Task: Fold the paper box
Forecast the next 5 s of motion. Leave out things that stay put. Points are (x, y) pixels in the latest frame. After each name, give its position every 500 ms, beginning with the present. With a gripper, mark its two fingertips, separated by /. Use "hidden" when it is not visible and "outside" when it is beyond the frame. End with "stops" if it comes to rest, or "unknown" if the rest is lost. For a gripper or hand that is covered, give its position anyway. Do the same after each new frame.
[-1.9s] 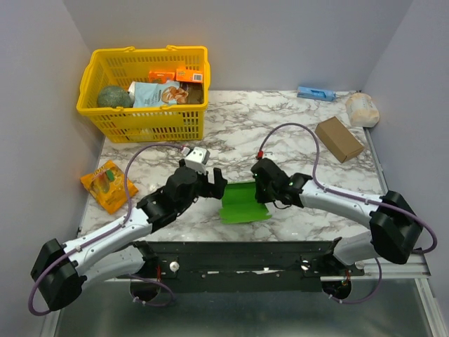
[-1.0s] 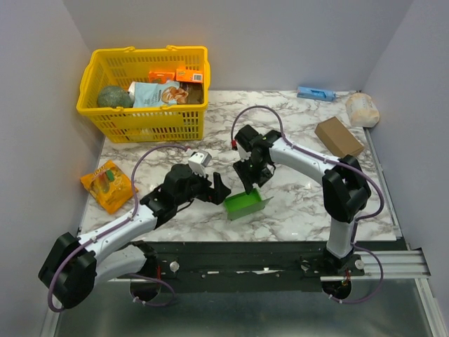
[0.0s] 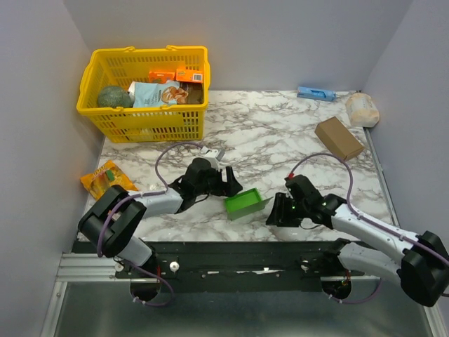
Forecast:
green paper box: (246, 204) (235, 193) (231, 190) (231, 191) (230, 191) (231, 189) (232, 187) (233, 187) (238, 186) (241, 186) (243, 188)
robot's left gripper: (227, 184)/(242, 187) (225, 207)/(238, 209) (200, 189)/(219, 189) (200, 180)/(219, 184) (206, 174)/(219, 178) (214, 176)/(219, 178) (216, 177)/(217, 177) (218, 177)/(218, 177) (220, 178)/(220, 178) (223, 182)/(223, 182) (224, 184)/(224, 184)
robot's right gripper: (267, 222)/(277, 224) (241, 162)/(252, 164) (259, 185)/(272, 185) (258, 194)/(268, 191) (253, 193)/(261, 190) (251, 187)/(257, 185) (250, 186)/(255, 183) (247, 187)/(250, 185) (241, 187)/(250, 181) (257, 182)/(269, 175) (257, 185)/(270, 178)

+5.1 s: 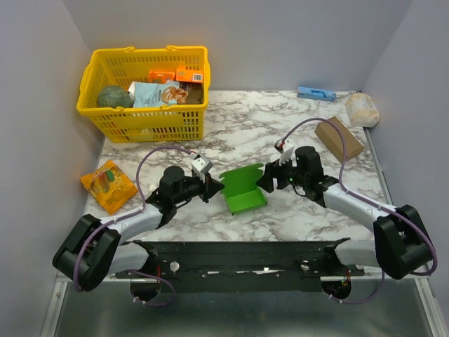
robot's left gripper: (225, 185)/(225, 185) (225, 185)/(225, 185) (225, 185)/(225, 185) (219, 179)/(219, 179) (222, 176)/(222, 176) (224, 182)/(224, 182) (226, 185)/(226, 185) (226, 190)/(226, 190) (221, 202)/(221, 202) (223, 202)/(223, 202) (217, 188)/(224, 191)
robot's right gripper: (257, 183)/(269, 175) (256, 182)/(261, 177) (258, 180)/(258, 180) (251, 183)/(251, 183) (253, 180)/(253, 180) (255, 183)/(255, 183) (257, 187)/(257, 187) (259, 192)/(260, 192) (260, 201)/(270, 202) (257, 188)/(276, 186) (260, 176)/(277, 172)

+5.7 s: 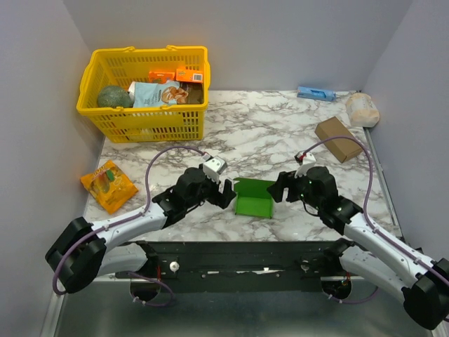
green paper box: (254, 198) (254, 197) (255, 197) (253, 194) (250, 189) (248, 186) (249, 189) (249, 190) (245, 187) (195, 185) (188, 185)
robot's left gripper: (220, 183)/(236, 193) (231, 184)/(239, 190) (237, 186)/(238, 186) (238, 184)/(238, 184) (232, 172)/(232, 172) (232, 178)/(232, 178) (233, 182)/(233, 182) (233, 188)/(233, 188) (228, 195)/(228, 195) (220, 200)/(220, 200) (212, 187)/(232, 193)
robot's right gripper: (268, 188)/(284, 184) (269, 190)/(281, 187) (272, 189)/(277, 188) (273, 187)/(273, 187) (266, 175)/(266, 175) (264, 178)/(264, 178) (265, 181)/(265, 181) (265, 186)/(265, 186) (266, 199)/(268, 199) (264, 201)/(281, 204) (251, 187)/(270, 185)

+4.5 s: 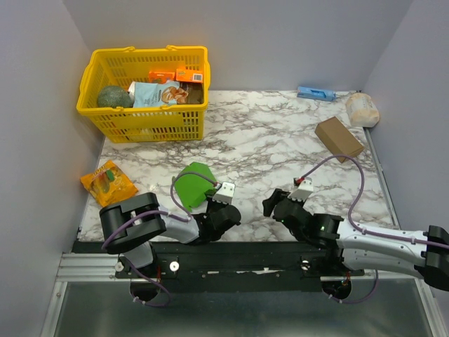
green paper box: (194, 185) (188, 185) (187, 185) (187, 186) (187, 184) (186, 186) (190, 191) (217, 194) (217, 201) (213, 209) (211, 209)
robot's left gripper: (220, 200)/(220, 200) (212, 186)/(232, 193) (173, 172)/(196, 172) (167, 159)/(189, 157) (163, 160)/(186, 159) (163, 160)/(186, 160) (164, 157)/(186, 158) (169, 153)/(192, 157) (179, 153)/(199, 159) (188, 158)/(206, 163) (185, 158)/(203, 164)
robot's right gripper: (264, 201)/(281, 204) (251, 187)/(270, 185) (216, 199)/(230, 182) (205, 200)/(218, 184) (201, 196)/(212, 182) (202, 187)/(207, 183) (207, 194)/(211, 189) (236, 206)/(239, 204) (253, 199)/(262, 200) (253, 198)/(265, 188) (235, 204)/(249, 192)

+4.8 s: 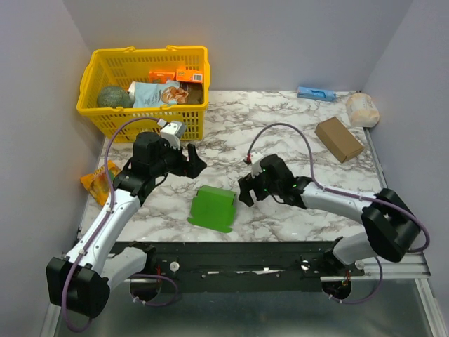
green paper box: (213, 209) (210, 209) (198, 206) (188, 203) (181, 203) (187, 214) (218, 203) (234, 216) (236, 222) stops
robot's left gripper: (188, 157)/(205, 163) (183, 160)/(202, 165) (183, 160)/(202, 165) (182, 160)/(201, 165) (182, 160)/(201, 165) (177, 144)/(197, 149) (176, 133)/(197, 139) (182, 142)/(201, 148) (186, 148)/(204, 154) (218, 189)/(232, 204) (222, 200)/(235, 217)
robot's right gripper: (240, 198)/(254, 187) (231, 210)/(244, 196) (218, 208)/(227, 190) (206, 205)/(211, 190) (201, 200)/(203, 194) (205, 211)/(208, 205) (239, 203)/(241, 201) (253, 198)/(257, 200) (256, 195)/(265, 196) (264, 189)/(273, 188) (267, 192)/(277, 188)

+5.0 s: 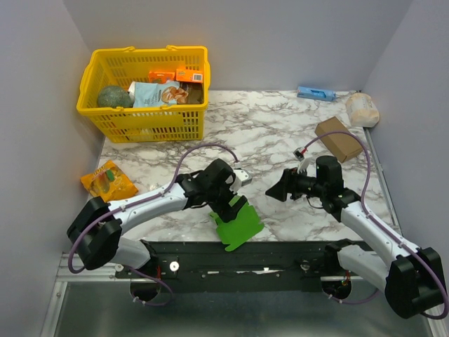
green paper box: (236, 222) (236, 222) (237, 218) (239, 206) (242, 204) (242, 208) (240, 211) (241, 210) (243, 215) stops
robot's left gripper: (222, 201)/(235, 217) (223, 201)/(236, 220) (228, 205)/(236, 216) (229, 195)/(235, 201) (236, 195)/(239, 198) (236, 198)/(239, 201) (236, 200)/(238, 203) (240, 200)/(241, 202) (232, 185)/(240, 193) (198, 172)/(216, 176) (198, 182)/(217, 186)
robot's right gripper: (267, 192)/(277, 188) (267, 191)/(278, 187) (268, 195)/(279, 192) (267, 200)/(275, 193) (264, 199)/(272, 190) (256, 202)/(259, 195) (255, 201)/(255, 198) (251, 205)/(252, 200) (252, 209)/(253, 208) (252, 211)/(255, 213) (252, 197)/(263, 202)

